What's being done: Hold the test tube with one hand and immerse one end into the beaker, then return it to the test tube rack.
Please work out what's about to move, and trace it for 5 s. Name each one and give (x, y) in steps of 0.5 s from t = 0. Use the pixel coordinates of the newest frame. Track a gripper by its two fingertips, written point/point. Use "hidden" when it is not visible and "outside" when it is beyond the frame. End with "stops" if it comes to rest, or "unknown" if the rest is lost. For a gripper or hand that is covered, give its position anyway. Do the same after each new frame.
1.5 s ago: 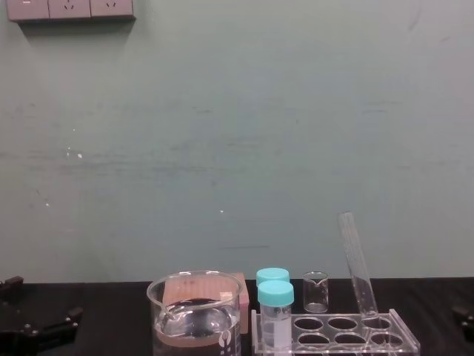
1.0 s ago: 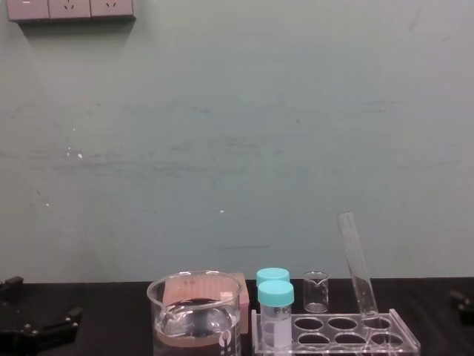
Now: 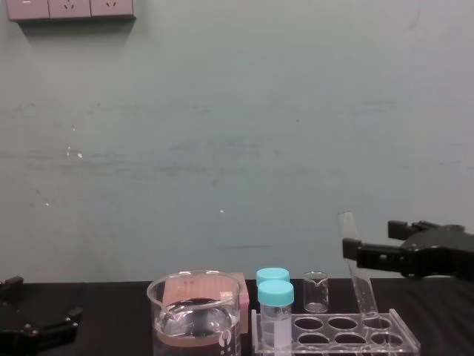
clear glass test tube: (364, 293) (364, 293) (364, 293) (364, 293) (364, 292) (364, 288) (371, 273) (379, 191) (395, 136) (401, 140) (401, 146)
right black gripper: (345, 248)/(390, 229) (335, 257)/(379, 237) (325, 266)/(367, 245) (330, 264)/(359, 250) (337, 260)/(353, 252) (339, 254)/(353, 247) (348, 237)/(362, 230) (362, 152)/(378, 147) (380, 99)/(396, 96) (385, 103)/(401, 99) (385, 109)/(401, 106)

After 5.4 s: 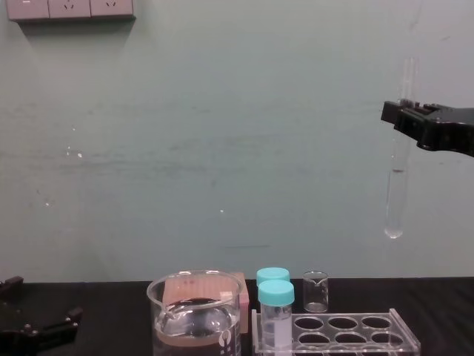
clear glass test tube: (401, 148) (396, 152) (293, 133) (202, 142) (189, 196) (189, 223) (196, 239) (195, 252) (196, 259) stops
right black gripper: (385, 111)/(401, 107) (379, 116)/(396, 112) (278, 93)/(293, 90) (184, 102)/(201, 98) (169, 156)/(185, 151) (168, 184)/(184, 179) (175, 201)/(189, 195) (175, 213)/(189, 207) (176, 220)/(190, 214) stops

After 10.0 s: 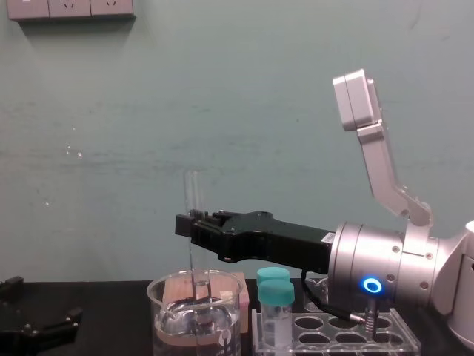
clear glass test tube: (199, 263) (199, 265) (199, 242) (216, 158) (298, 132) (366, 161) (386, 230) (384, 244) (376, 244) (374, 257) (373, 268)
right black gripper: (179, 225)/(193, 218) (179, 226)/(193, 219) (178, 207)/(193, 201) (197, 117)/(213, 112) (281, 90)/(297, 85) (349, 121)/(365, 115) (367, 193)/(382, 187) (365, 206)/(380, 200) (356, 206)/(372, 200) (354, 220)/(370, 214) (353, 232)/(367, 227)

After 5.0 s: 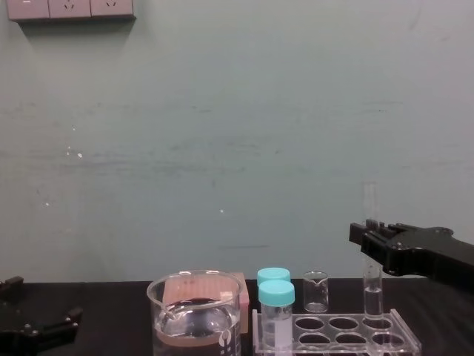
clear glass test tube: (373, 268) (373, 273) (373, 277) (373, 281) (373, 283) (373, 284) (364, 293) stops
right black gripper: (353, 232)/(367, 227) (353, 237)/(368, 231) (353, 241)/(368, 235) (353, 245)/(369, 240) (353, 247)/(368, 241) (352, 249)/(367, 243) (342, 251)/(373, 241) (338, 240)/(386, 226) (367, 246)/(415, 233) (396, 252)/(445, 240) (424, 258)/(473, 247)

